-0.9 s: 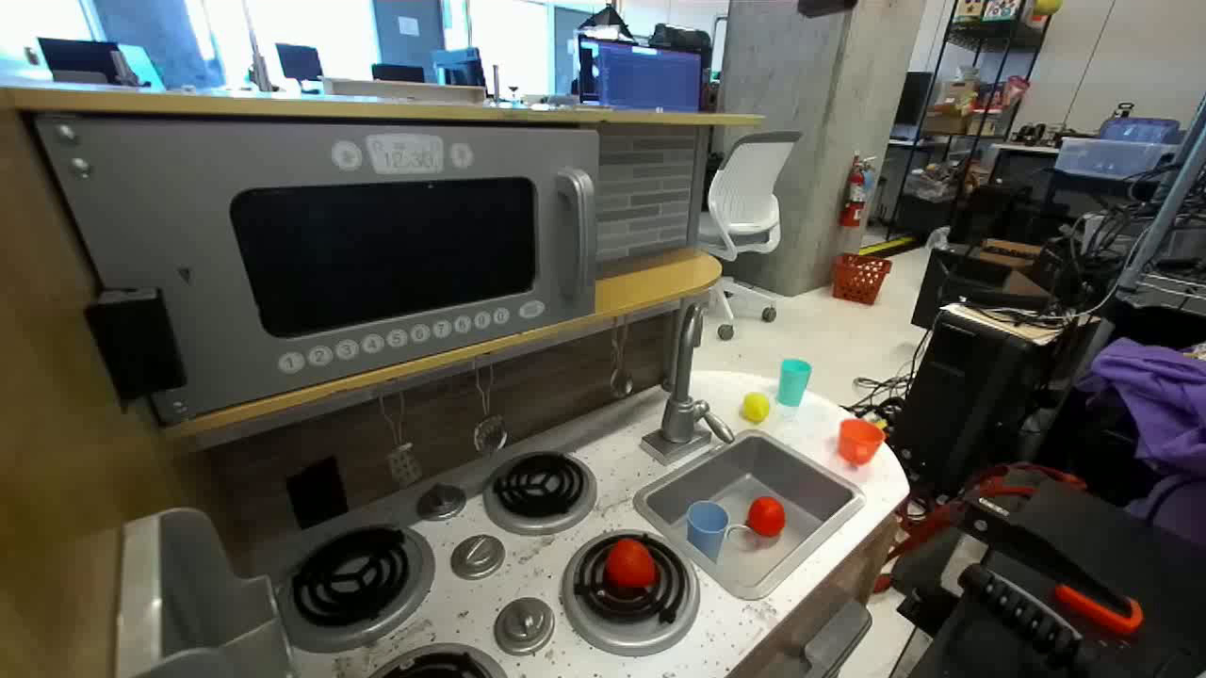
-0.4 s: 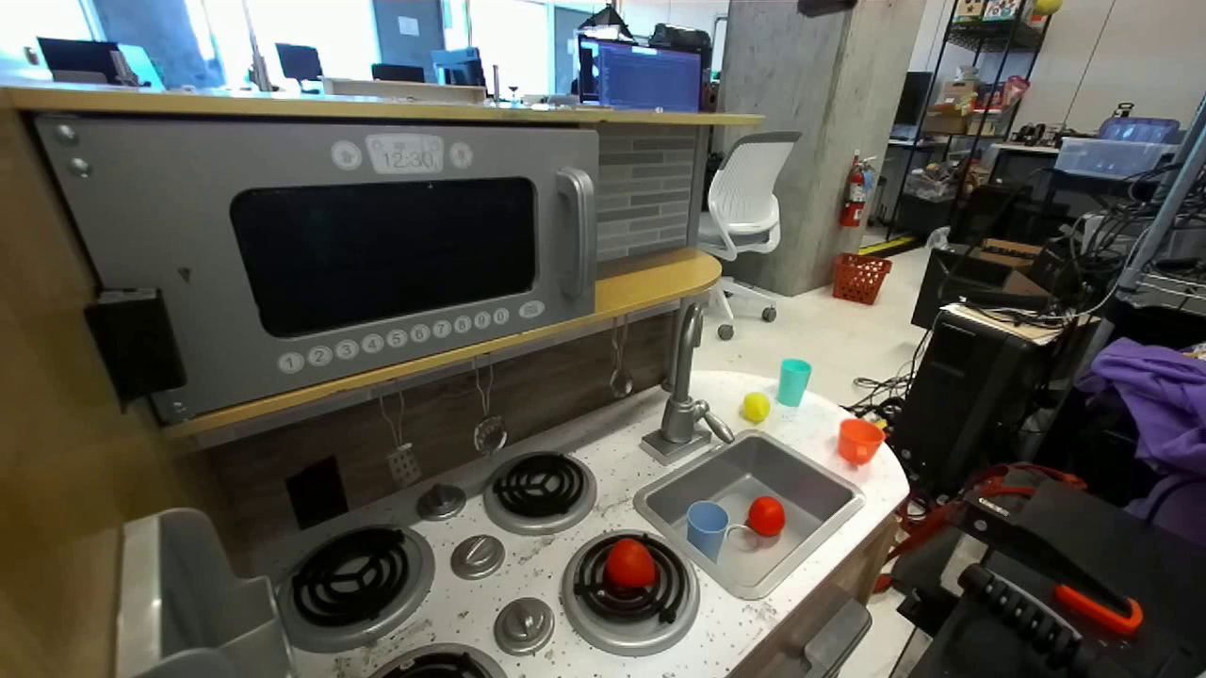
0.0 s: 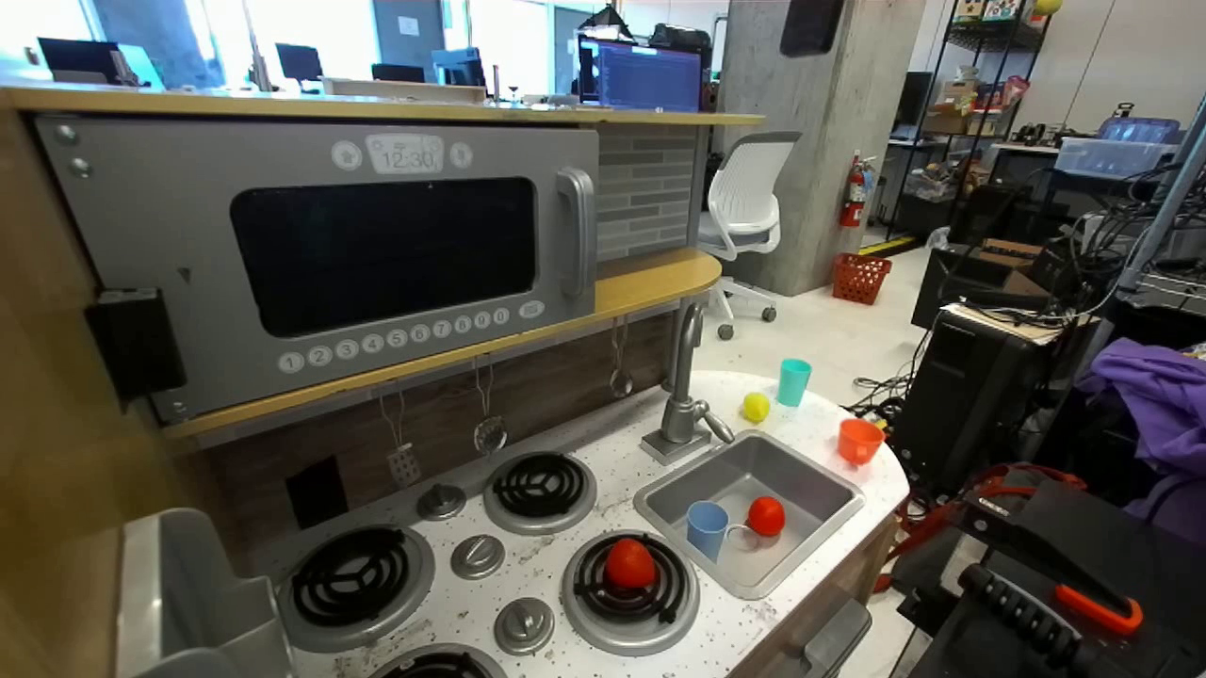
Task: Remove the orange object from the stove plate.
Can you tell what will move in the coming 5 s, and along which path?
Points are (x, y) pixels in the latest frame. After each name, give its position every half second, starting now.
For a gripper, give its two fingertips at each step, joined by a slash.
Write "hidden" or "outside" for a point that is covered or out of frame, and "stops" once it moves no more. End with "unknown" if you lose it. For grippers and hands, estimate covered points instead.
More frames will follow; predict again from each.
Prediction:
gripper: (802, 49)/outside (820, 151)/(707, 150) (828, 257)/(736, 277) (827, 333)/(760, 374) (783, 394)/(732, 451) (699, 444)/(637, 498) (681, 482)/(621, 538) (675, 525)/(619, 589) (649, 538)/(615, 581) (653, 550)/(628, 585) (634, 547)/(616, 589)

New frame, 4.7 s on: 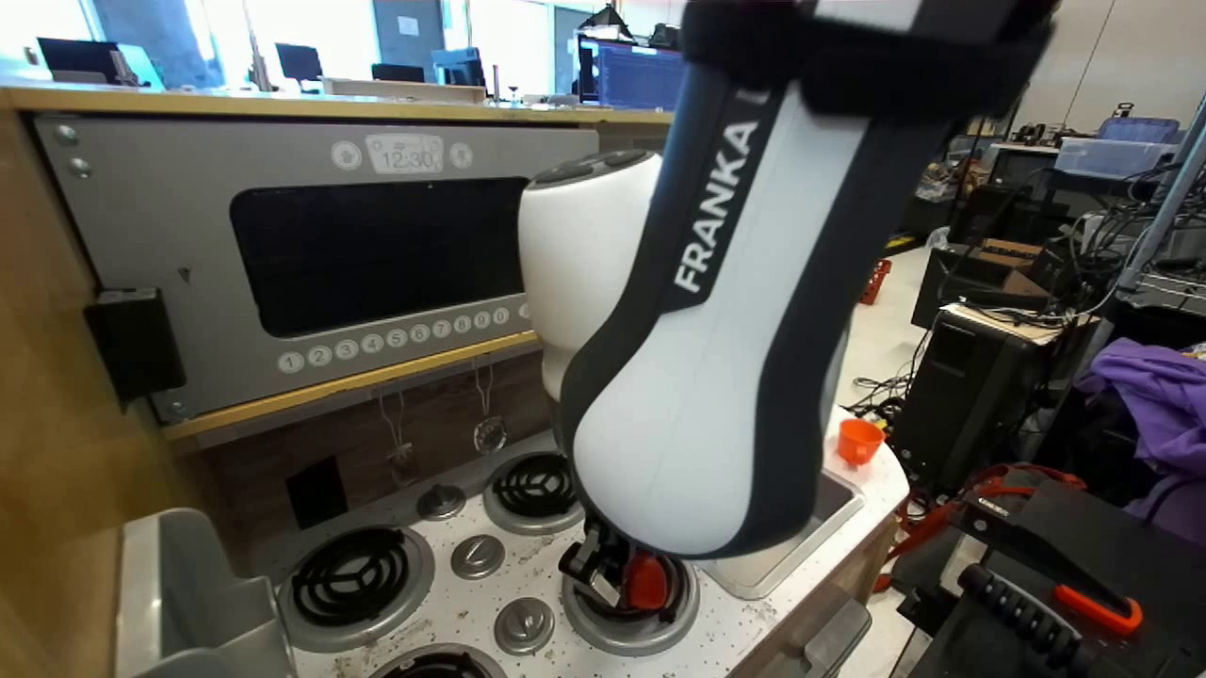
orange-red ball: (643, 582) (635, 572) (574, 558) (536, 585) (531, 639) (540, 658) (549, 660) (554, 658) stops
gripper: (644, 557)/(620, 595) (631, 549)/(622, 595) (556, 529)/(555, 575) (536, 586)/(547, 633) (518, 632)/(537, 676) (521, 651)/outside (532, 649)/outside (538, 640)/outside (555, 576)/(606, 655) (654, 540)/(683, 639) (747, 419)/(743, 489)

